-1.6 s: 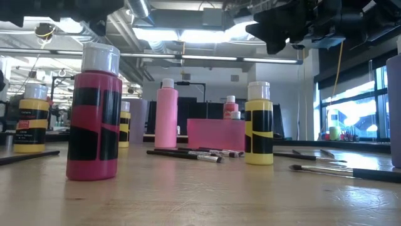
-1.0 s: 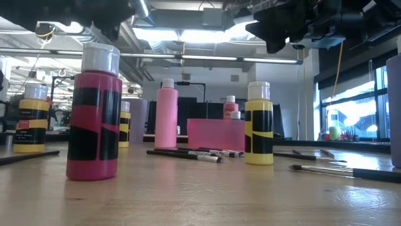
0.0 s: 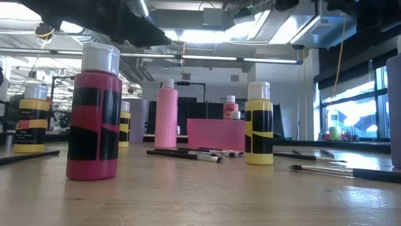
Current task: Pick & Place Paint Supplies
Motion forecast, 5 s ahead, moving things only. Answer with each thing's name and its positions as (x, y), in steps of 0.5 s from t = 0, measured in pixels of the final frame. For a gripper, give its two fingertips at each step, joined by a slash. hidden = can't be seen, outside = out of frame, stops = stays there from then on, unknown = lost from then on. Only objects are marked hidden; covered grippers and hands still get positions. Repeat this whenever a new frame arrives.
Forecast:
robot's left gripper: (172, 42)/(165, 38) (189, 58)/(178, 53) (205, 86)/(195, 85) (216, 115)/(207, 122) (221, 122)/(212, 130) (223, 125)/(215, 133) (224, 125)/(218, 133) (223, 144)/(215, 154) (223, 143)/(216, 154) (223, 143)/(216, 154) (227, 153)/(221, 164)

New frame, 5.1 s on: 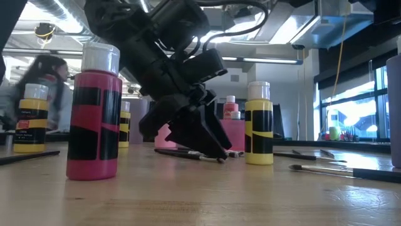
black paintbrush with silver ferrule: (190, 156) (190, 156) (187, 156) (184, 156) (183, 156) (183, 156) (183, 156) (183, 156) (183, 156) (178, 156) (172, 157)
black paintbrush with silver ferrule: (188, 153) (188, 153) (188, 153) (188, 153) (188, 153) (188, 153) (188, 153) (188, 153) (188, 153) (184, 153) (179, 153)
robot's left gripper: (224, 155)/(218, 167) (217, 161)/(211, 172) (206, 161)/(198, 169) (211, 158)/(203, 165) (215, 155)/(208, 163) (215, 155)/(209, 162) (218, 153)/(212, 159) (219, 165)/(215, 169) (213, 168)/(208, 173) (210, 170)/(206, 173) (209, 170)/(207, 172)

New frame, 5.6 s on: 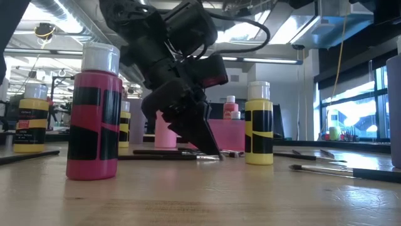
black paintbrush with silver ferrule: (174, 153) (176, 127) (180, 88) (185, 15) (171, 20) (141, 38) (138, 63) (135, 74) (135, 82) (137, 89) hidden
robot's left gripper: (207, 172)/(207, 172) (209, 149)/(209, 149) (226, 70)/(226, 70) outside outside (144, 12)/(144, 12) (142, 44)/(142, 44) (139, 52)/(139, 52) (142, 67)/(142, 67) (146, 68)/(146, 68) (145, 73)/(147, 73)
robot's right gripper: outside outside outside outside outside outside (284, 2)/(269, 12) stops

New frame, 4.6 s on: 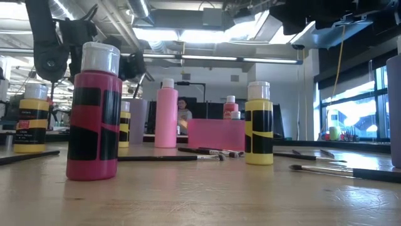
robot's left gripper: (146, 70)/(146, 69) (145, 73)/(147, 72) (145, 64)/(152, 62) (170, 61)/(173, 57) (166, 65)/(170, 62) (165, 76)/(170, 73) (165, 84)/(169, 84) (166, 94)/(171, 95) (167, 104)/(171, 106) (170, 101)/(174, 102) (170, 99)/(174, 101)
robot's right gripper: (284, 3)/(269, 12) (284, 3)/(269, 12) (286, 7)/(270, 15) (287, 11)/(271, 18) (288, 15)/(272, 22) (297, 11)/(277, 19) stops

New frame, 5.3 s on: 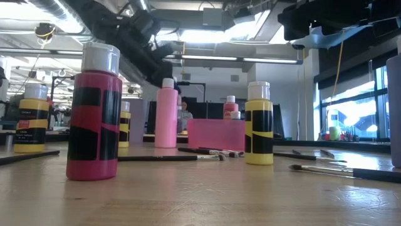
gray paint bottle: (174, 107) (181, 79) (196, 65) (206, 83) (209, 102) (212, 112) (217, 117) (217, 119) (215, 120) stops
robot's left gripper: (176, 89)/(181, 90) (186, 58)/(191, 59) (195, 45)/(202, 43) (206, 77)/(213, 76) (209, 93)/(216, 92) (212, 101)/(219, 101) (217, 106)/(223, 107) (218, 108)/(224, 109) (215, 111)/(223, 114) (220, 103)/(225, 110) (216, 99)/(223, 106)
robot's right gripper: (297, 11)/(277, 19) (297, 14)/(277, 21) (296, 11)/(277, 19) (297, 11)/(277, 19) (298, 14)/(278, 22) stops

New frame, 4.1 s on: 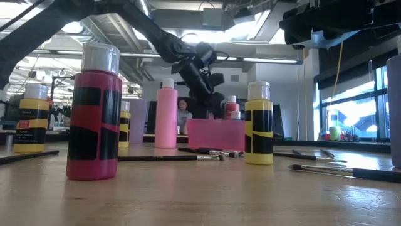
robot's left gripper: (213, 110)/(221, 115) (219, 101)/(224, 108) (217, 98)/(223, 105) (215, 77)/(222, 83) (205, 38)/(210, 40) (201, 12)/outside (200, 42)/(203, 30) (195, 102)/(201, 95) (200, 116)/(213, 114) (204, 124)/(217, 124) (211, 127)/(225, 125)
robot's right gripper: (299, 19)/(279, 26) (299, 18)/(279, 26) (299, 17)/(278, 24) (299, 17)/(278, 25) (299, 19)/(279, 26) (305, 13)/(282, 22) (307, 6)/(283, 16) (309, 13)/(285, 23) (307, 8)/(288, 17) outside/(303, 10) outside/(316, 6)

